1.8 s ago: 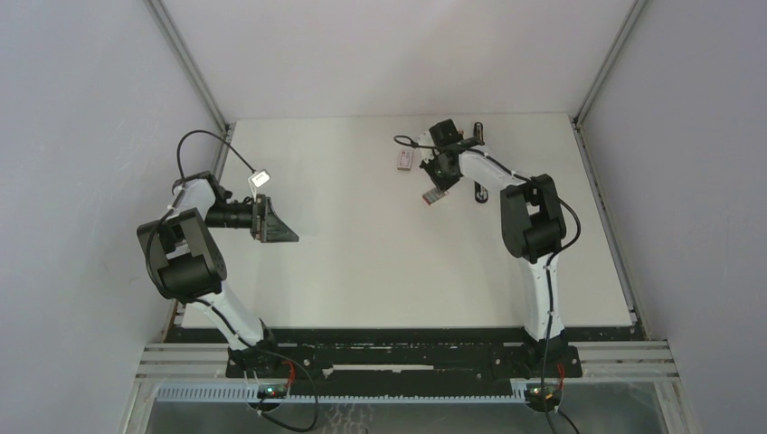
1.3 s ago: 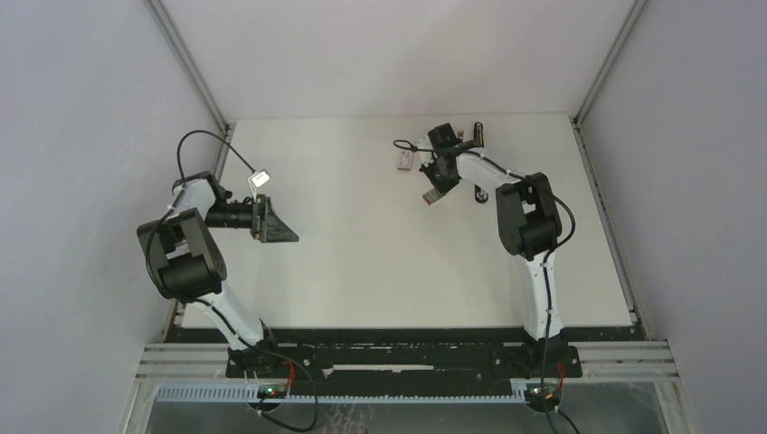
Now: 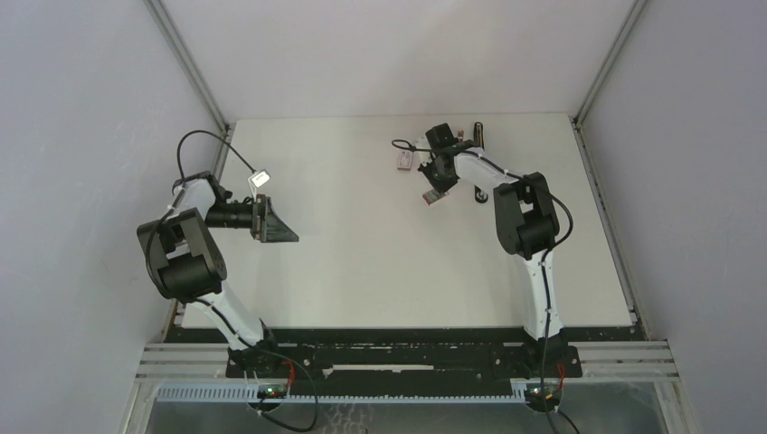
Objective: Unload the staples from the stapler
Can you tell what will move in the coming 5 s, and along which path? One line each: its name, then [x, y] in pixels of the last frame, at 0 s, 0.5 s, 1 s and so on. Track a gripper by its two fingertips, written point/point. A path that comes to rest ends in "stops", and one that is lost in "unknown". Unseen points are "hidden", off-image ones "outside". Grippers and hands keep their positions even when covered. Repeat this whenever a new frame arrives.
robot's left gripper: [292, 232]/[298, 237] [292, 233]/[298, 237] [292, 233]/[298, 237] [292, 233]/[298, 237] [292, 231]/[298, 236] [276, 205]/[296, 212] [254, 189]/[282, 194] [240, 187]/[269, 191] stops
robot's right gripper: [439, 192]/[440, 192] [439, 194]/[440, 193] [438, 196]/[440, 194] [435, 194]/[439, 191] [428, 181]/[454, 162] [444, 145]/[474, 125] [418, 133]/[449, 120] [405, 151]/[435, 146] [398, 153]/[426, 156] [389, 153]/[415, 160] [382, 151]/[407, 159]

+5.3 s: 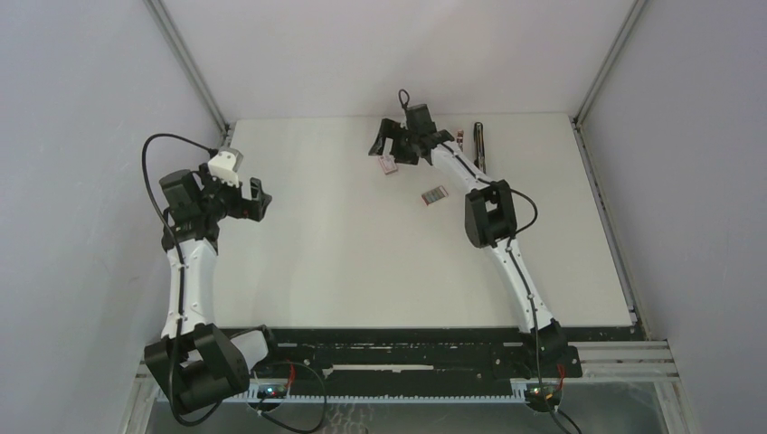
red and white staple box sleeve: [388, 164] [368, 172] [362, 174] [359, 176] [339, 198] [334, 217] stops
robot's left gripper: [239, 186]/[270, 196] [243, 187]/[273, 197] [248, 187]/[277, 198] [262, 179]/[290, 189] [262, 179]/[290, 189] [265, 181]/[292, 189] [289, 187]/[313, 190] [305, 204]/[327, 204] [313, 210]/[334, 207] [319, 215]/[339, 211] [327, 216]/[346, 213]
robot's right gripper: [370, 155]/[394, 161] [350, 165]/[371, 171] [351, 160]/[372, 170] [346, 159]/[367, 170] [317, 186]/[336, 193] [323, 208]/[342, 209] [398, 157]/[421, 147] [431, 181]/[457, 175] [427, 190]/[452, 186] [419, 193]/[443, 189] [411, 200]/[435, 196]

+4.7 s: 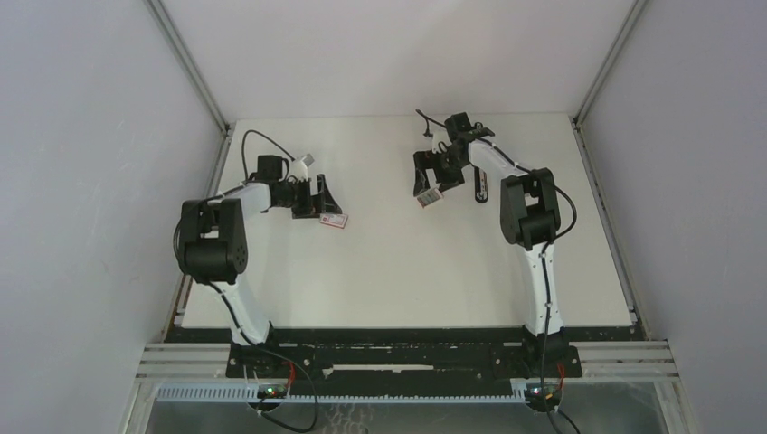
red and white staple box sleeve: [333, 219] [339, 222] [345, 223] [347, 223] stops
small tray of staples: [429, 197] [422, 203] [415, 205] [411, 205] [412, 205] [414, 205] [413, 205] [411, 205] [408, 212] [402, 228] [392, 228]
robot's left gripper: [322, 215]/[341, 211] [331, 217]/[349, 214] [337, 218]/[356, 215] stops
robot's right gripper: [414, 195]/[438, 192] [410, 204]/[434, 201] [405, 212]/[429, 207] [423, 204]/[439, 182] [410, 212]/[420, 187] [411, 214]/[421, 191] [409, 213]/[415, 196] [409, 212]/[412, 202] [408, 215]/[411, 206] [399, 237]/[400, 227] [380, 233]/[382, 222]

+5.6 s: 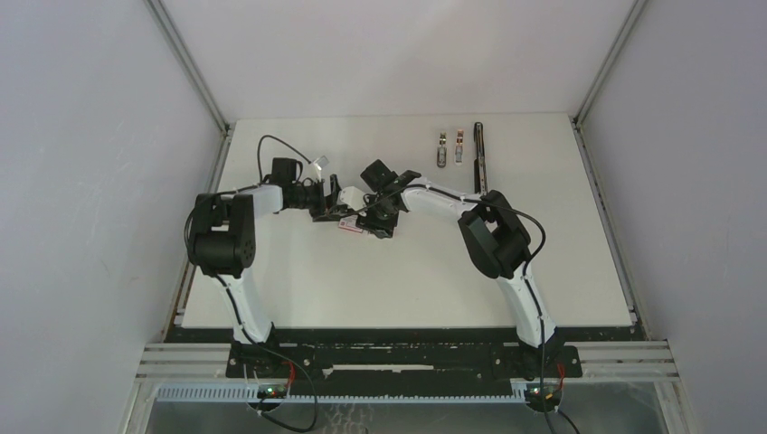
robot's right gripper: [379, 237]/[381, 224] [378, 237]/[380, 225] [377, 236]/[379, 225] [375, 234]/[378, 223] [374, 234]/[377, 222] [374, 234]/[376, 223] [374, 236]/[376, 224] [372, 237]/[375, 226] [369, 239]/[371, 227] [369, 243]/[373, 222] [377, 226]/[392, 199]

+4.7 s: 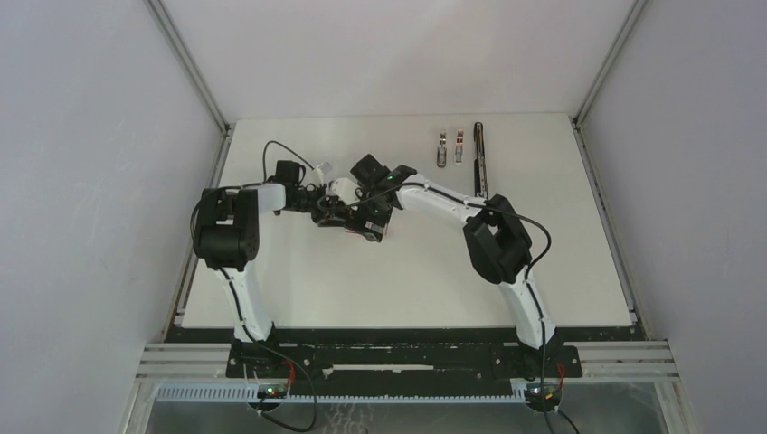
robot's left gripper: [348, 224]/[356, 219] [348, 224]/[358, 219] [348, 224]/[358, 219] [348, 225]/[358, 219] [349, 224]/[358, 219] [349, 224]/[358, 219] [349, 225]/[358, 219] [349, 225]/[358, 219] [349, 225]/[359, 218] [346, 223]/[357, 213] [312, 211]/[324, 199]
robot's right gripper: [371, 238]/[379, 211] [387, 232]/[405, 211] [386, 241]/[406, 224] [381, 243]/[401, 228] [371, 245]/[390, 229] [362, 243]/[382, 229] [357, 242]/[375, 229] [355, 242]/[373, 229] [368, 242]/[386, 224] [378, 241]/[387, 213] [364, 239]/[371, 214]

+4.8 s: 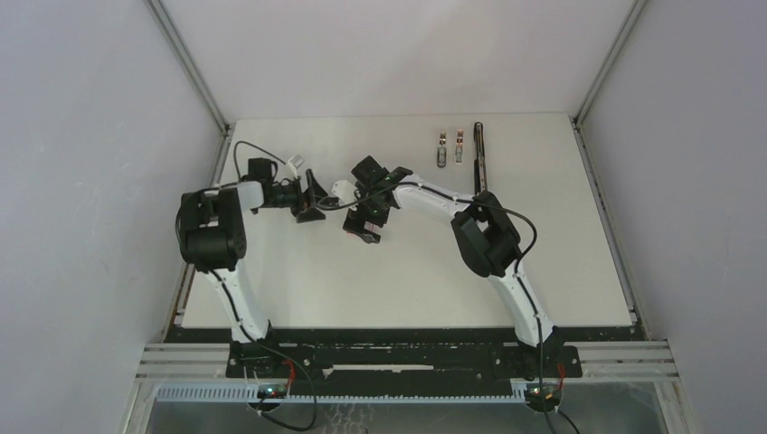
red and white staple box sleeve: [358, 228] [359, 225] [361, 222] [364, 216] [364, 215] [365, 216] [366, 216] [367, 215] [369, 213] [381, 204] [403, 191]
small tray of staples: [366, 228] [364, 225] [363, 222] [365, 216] [366, 215] [367, 216] [367, 216] [368, 215] [370, 213] [382, 204] [404, 191]
robot's left gripper: [327, 216]/[339, 204] [302, 208]/[314, 196] stops
robot's right gripper: [368, 241]/[375, 213] [364, 237]/[370, 217] [369, 226]/[375, 214] [375, 220]/[383, 209] [388, 216]/[407, 197] [353, 213]/[378, 195] [353, 220]/[379, 205] [350, 223]/[376, 208] [355, 220]/[377, 207] [370, 209]/[391, 198] [403, 188]/[425, 182]

